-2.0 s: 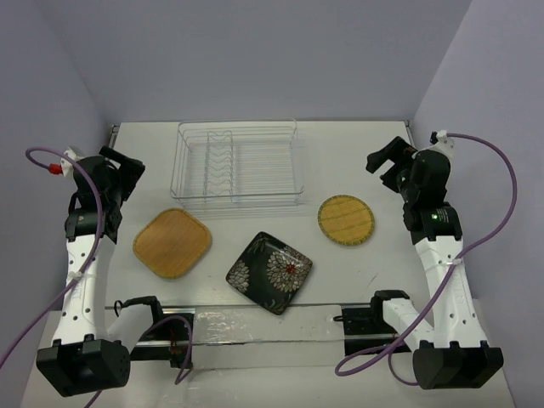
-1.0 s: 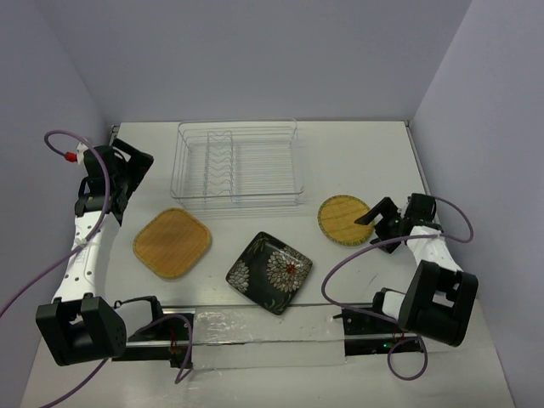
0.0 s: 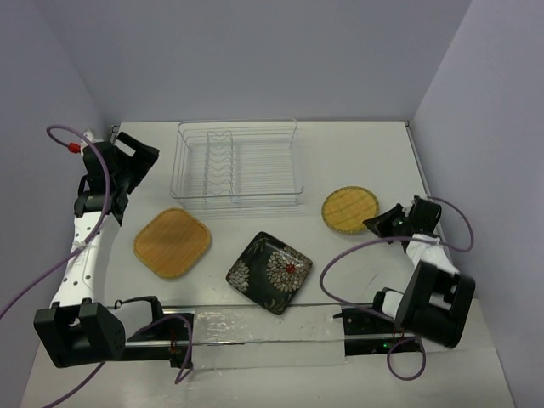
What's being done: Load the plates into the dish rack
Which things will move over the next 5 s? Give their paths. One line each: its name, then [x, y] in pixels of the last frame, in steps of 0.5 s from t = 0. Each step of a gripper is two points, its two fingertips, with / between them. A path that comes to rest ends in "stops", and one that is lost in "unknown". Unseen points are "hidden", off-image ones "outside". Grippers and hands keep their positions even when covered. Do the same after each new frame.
round yellow woven plate: [350, 210] [356, 171] [310, 189] [305, 185] [280, 153] [218, 118] [202, 127] [211, 139] [220, 144] [219, 141] [218, 138]
robot's left gripper: [140, 172]/[156, 150] [233, 146]/[251, 147] [280, 168]/[290, 178] [289, 175]/[289, 175] [262, 123]/[262, 123] [206, 109]/[206, 109] [198, 114]/[198, 114] [208, 127]/[208, 127] [219, 130]/[219, 134] [218, 109]/[220, 130] [210, 90]/[216, 112]
robot's right gripper: [365, 222]/[366, 222] [374, 187]/[374, 188] [337, 198]/[337, 197] [333, 196]/[334, 196] [338, 182]/[353, 182] [358, 170]/[381, 179] [360, 167]/[384, 177] [361, 170]/[384, 182] [360, 172]/[383, 185] [358, 177]/[381, 189] [357, 177]/[380, 189]

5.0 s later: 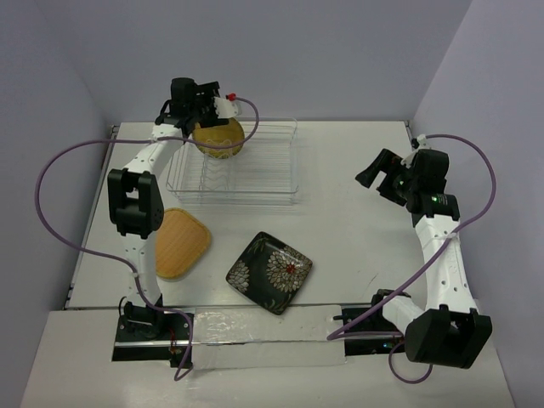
black floral square plate: [269, 273] [269, 273] [269, 273] [269, 273] [268, 273] [266, 273] [271, 270] [276, 265] [278, 259] [275, 209] [240, 141]
robot's left gripper: [210, 90]/[216, 112] [213, 84]/[224, 111] [198, 74]/[229, 87] [230, 212]/[253, 212] [240, 239]/[261, 239] [240, 241]/[261, 241] [239, 246]/[258, 246] [241, 254]/[259, 257] [262, 252]/[262, 252] [258, 199]/[259, 200] [206, 115]/[207, 117]
robot's right gripper: [357, 177]/[380, 189] [333, 188]/[358, 191] [327, 234]/[350, 240] [307, 271]/[327, 276] [290, 272]/[305, 276] [291, 271]/[293, 272] [303, 257]/[305, 257] [306, 257]/[307, 258] [308, 251]/[309, 251] [307, 228]/[318, 226] [320, 214]/[337, 215]

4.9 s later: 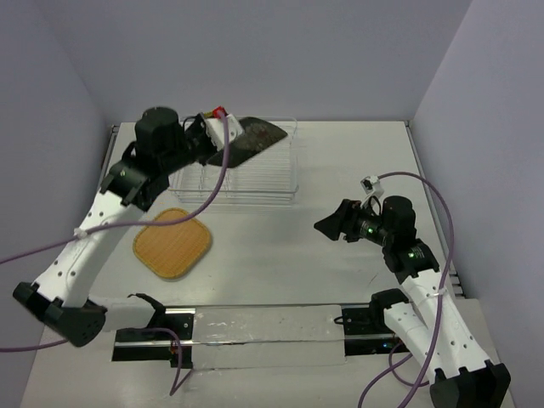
black floral square plate: [246, 143] [224, 134] [213, 131] [217, 135] [215, 140] stops
robot's left gripper: [224, 130]/[225, 132] [196, 119]/[196, 121] [205, 113]/[205, 115] [213, 118]/[213, 120] [216, 134]/[216, 135] [213, 128]/[212, 132] [210, 98]/[210, 119] [207, 86]/[214, 115] [157, 103]/[187, 105] [148, 241]/[160, 214] [152, 275]/[159, 246]
robot's right gripper: [315, 224]/[330, 223] [325, 202]/[344, 207] [332, 197]/[351, 203] [333, 193]/[352, 200] [332, 193]/[350, 200] [332, 189]/[349, 197] [332, 188]/[348, 197] [332, 185]/[350, 192] [334, 188]/[357, 192] [329, 198]/[351, 205] [322, 203]/[343, 207]

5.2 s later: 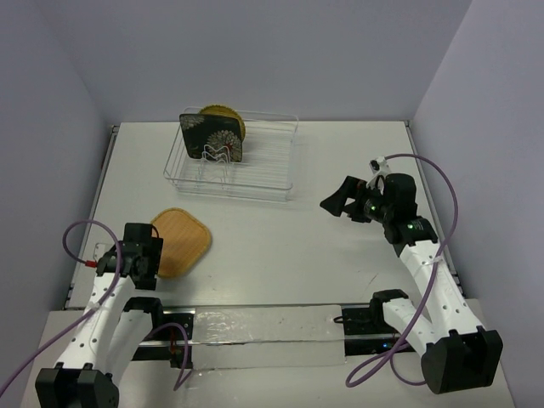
orange square woven plate: [172, 243] [172, 242] [173, 239] [172, 236] [169, 228] [164, 220] [179, 218] [202, 229] [204, 229] [205, 227] [201, 222]
robot's left gripper: [153, 278]/[159, 249] [160, 277]/[163, 250] [161, 274]/[162, 254] [161, 269]/[161, 260] [158, 258]/[159, 252] [155, 236]/[156, 234] [155, 222]/[156, 221] [174, 231]/[175, 230] [178, 233]/[179, 232] [178, 233]/[179, 232] [178, 224]/[179, 223]
robot's right gripper: [321, 203]/[342, 208] [318, 205]/[338, 210] [318, 205]/[337, 211] [318, 205]/[338, 210] [319, 204]/[339, 208] [304, 216]/[323, 214] [284, 228]/[301, 219] [250, 254]/[265, 239] [224, 263]/[232, 233] [210, 263]/[216, 235] [213, 238]/[214, 235]

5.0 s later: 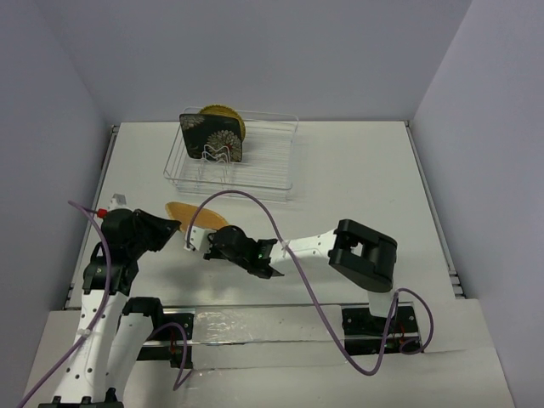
orange square woven plate: [201, 222] [205, 231] [200, 221] [201, 217] [207, 205] [198, 180] [195, 147] [195, 121] [202, 138] [207, 143] [209, 147]
robot's left gripper: [178, 224]/[179, 223] [176, 234]/[189, 216] [188, 227]/[188, 226] [176, 221]/[193, 202] [180, 200]/[194, 185] [184, 196]/[185, 195] [184, 98]/[185, 98] [188, 112]/[188, 114] [203, 129]/[203, 130] [205, 131]/[204, 132] [206, 135]/[206, 136]
robot's right gripper: [213, 238]/[214, 235] [215, 244]/[215, 242] [214, 232]/[215, 229] [215, 226]/[216, 223] [218, 216]/[218, 213] [212, 211]/[216, 192] [237, 215]/[253, 181] [293, 187]/[318, 163] [303, 182]/[329, 162] [298, 180]/[324, 160] [298, 179]/[324, 160]

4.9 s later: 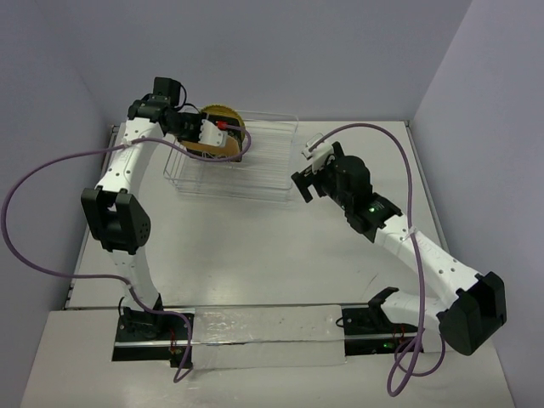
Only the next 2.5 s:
robot's left gripper: [205, 132]/[205, 133] [208, 138]/[207, 141] [209, 125]/[207, 145] [204, 112]/[205, 143] [158, 68]/[192, 78] [141, 149]/[165, 133]
robot's right gripper: [299, 179]/[324, 160] [297, 179]/[322, 160] [296, 178]/[322, 159] [300, 179]/[326, 159] [334, 161]/[364, 161] [349, 178]/[376, 186]

